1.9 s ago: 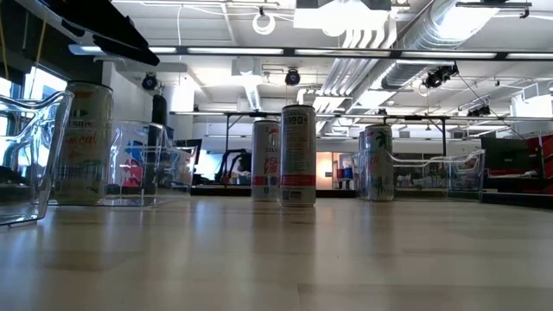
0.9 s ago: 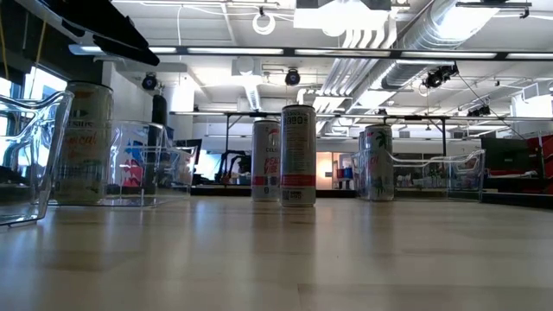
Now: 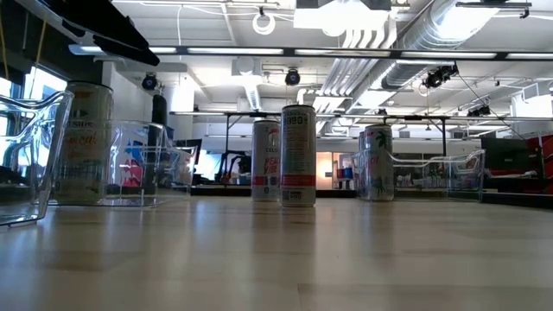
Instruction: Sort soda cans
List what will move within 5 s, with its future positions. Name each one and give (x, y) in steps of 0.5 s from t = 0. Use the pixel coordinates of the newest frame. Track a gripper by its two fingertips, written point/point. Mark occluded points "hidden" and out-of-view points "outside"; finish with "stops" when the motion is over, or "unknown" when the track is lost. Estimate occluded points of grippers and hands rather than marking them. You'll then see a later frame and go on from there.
white and yellow Celsius Tropical can: hidden hidden hidden hidden hidden hidden (390, 150) (320, 102) (305, 120) (306, 124) (311, 135)
robot's left gripper: (160, 62)/(150, 48) (159, 62)/(149, 48) (160, 62)/(149, 48) (159, 62)/(149, 48) (159, 63)/(149, 49) (158, 63)/(148, 50) (160, 62)/(152, 48) (163, 60)/(158, 46) (173, 50)/(171, 31) (194, 74)/(195, 55) (200, 81)/(203, 63)
robot's right gripper: outside outside outside outside outside outside (300, 135)/(314, 132) (286, 60)/(292, 78) (263, 80)/(270, 96) (265, 79)/(270, 95) (267, 91)/(273, 105)

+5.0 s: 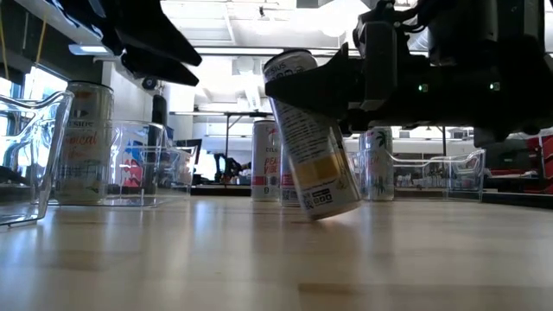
white and yellow Celsius Tropical can: (311, 135) (314, 135) (319, 136) (322, 136) (324, 136) (325, 136) (325, 134) (317, 135) (306, 138) (298, 140) (300, 140)
robot's left gripper: (200, 81)/(203, 63) (211, 71)/(213, 46) (239, 72)/(239, 53) (251, 66)/(251, 46) (253, 55)/(252, 31) (298, 79)/(305, 66) (301, 95)/(314, 89) (277, 94)/(287, 92) (286, 105)/(294, 103) (279, 94)/(286, 92) (270, 88)/(276, 83)
robot's right gripper: (267, 91)/(273, 105) (268, 93)/(276, 108) (269, 91)/(277, 107) (271, 65)/(279, 86) outside (383, 87)/(375, 106) (351, 142)/(356, 154) (364, 132)/(363, 148) (346, 102)/(345, 121) (320, 92)/(322, 114) (324, 93)/(325, 115)

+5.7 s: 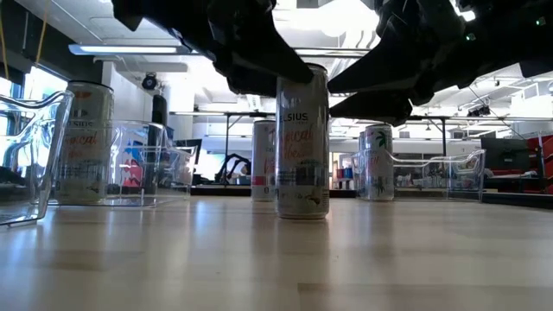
white and yellow Celsius Tropical can: (302, 141) (303, 142) (279, 118) (214, 85) (143, 91) (132, 105) (125, 116) (116, 138) (110, 140) (102, 138) (94, 137)
white and yellow Celsius Tropical can: (84, 143) (84, 143) (84, 143) (84, 143) (84, 143) (77, 143) (69, 143) (62, 142) (57, 142) (48, 141) (34, 140)
clear plastic bin: (119, 163) (119, 163) (119, 163) (119, 163) (119, 163) (117, 163) (112, 163) (108, 163) (105, 163) (101, 163) (96, 163)
robot's left gripper: (302, 95)/(312, 79) (307, 92)/(316, 73) (298, 88)/(307, 74) (201, 14)/(203, 1) (158, 50)/(160, 43) (152, 64)/(152, 54) (145, 79)/(149, 68) (131, 101)/(134, 89) (125, 106)/(126, 90) (120, 106)/(118, 86) (112, 107)/(108, 85)
robot's right gripper: (327, 90)/(329, 114) (320, 85)/(321, 109) (338, 95)/(343, 116) (351, 89)/(354, 110) stops

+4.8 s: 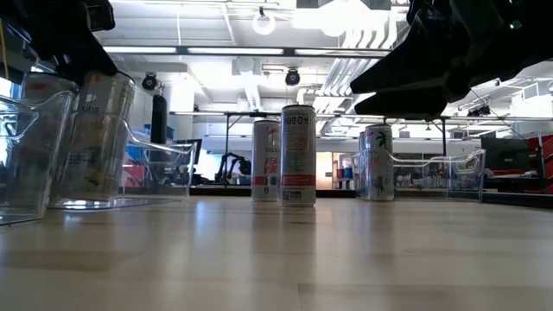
white and yellow Celsius Tropical can: (97, 136) (89, 138) (86, 130) (84, 136) (81, 139) (79, 138) (79, 138) (79, 138) (79, 138) (85, 140) (93, 143)
white and yellow Celsius Tropical can: (42, 141) (22, 140) (24, 141) (24, 141) (22, 141) (21, 141) (21, 141) (21, 141) (21, 141) (30, 142) (42, 143)
robot's left gripper: (116, 104)/(111, 83) (111, 104)/(107, 80) (111, 91)/(102, 65) (101, 104)/(87, 84) (105, 100)/(92, 78) (105, 99)/(88, 72) (116, 46)/(92, 18) (60, 53)/(33, 43) (78, 13)/outside (80, 0)/outside (80, 1)/outside
robot's right gripper: (351, 89)/(355, 111) (351, 89)/(355, 111) (351, 90)/(355, 111) (351, 90)/(355, 111) (351, 90)/(355, 111) (351, 90)/(355, 111) (350, 91)/(354, 112) (290, 32)/(291, 58) (141, 72)/(148, 74) (110, 138)/(118, 135) (136, 147)/(140, 145)

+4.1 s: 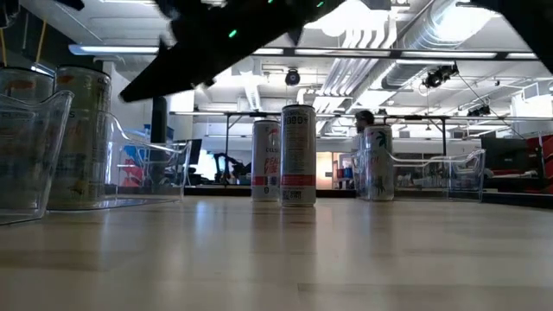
white and yellow Celsius Tropical can: (79, 138) (87, 141) (94, 143) (108, 145) (118, 145) stops
white and yellow Celsius Tropical can: (21, 141) (33, 142) (45, 144) (61, 146) (73, 147) stops
clear plastic bin: (89, 162) (97, 163) (105, 164) (118, 165) (128, 165) stops
robot's left gripper: (82, 6)/outside (80, 1)/outside (80, 1)/outside (79, 1)/outside (79, 2)/outside (83, 7)/outside (104, 4)/outside (135, 10)/outside (145, 15)/(153, 8) stops
robot's right gripper: (125, 95)/(133, 95) (114, 139)/(121, 136) (140, 148)/(144, 146) (154, 155)/(157, 152) (168, 136)/(171, 135) (200, 97)/(201, 97) outside/(292, 9) outside outside/(315, 11) (286, 79)/(288, 86) (281, 118)/(286, 120)

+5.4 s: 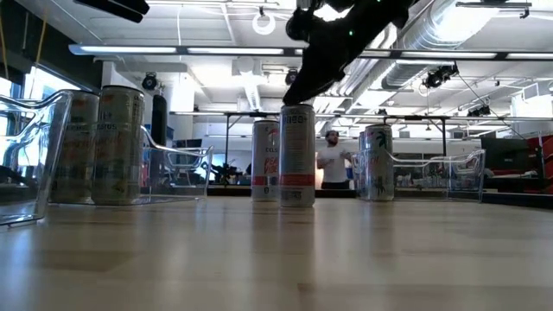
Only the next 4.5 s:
robot's right gripper: (283, 103)/(286, 107) (279, 107)/(287, 114) (278, 115)/(286, 120) (281, 115)/(288, 124) (283, 113)/(288, 121) (288, 109)/(293, 117) (283, 107)/(289, 116) (285, 111)/(291, 120) (293, 127)/(296, 137) (300, 139)/(303, 146)

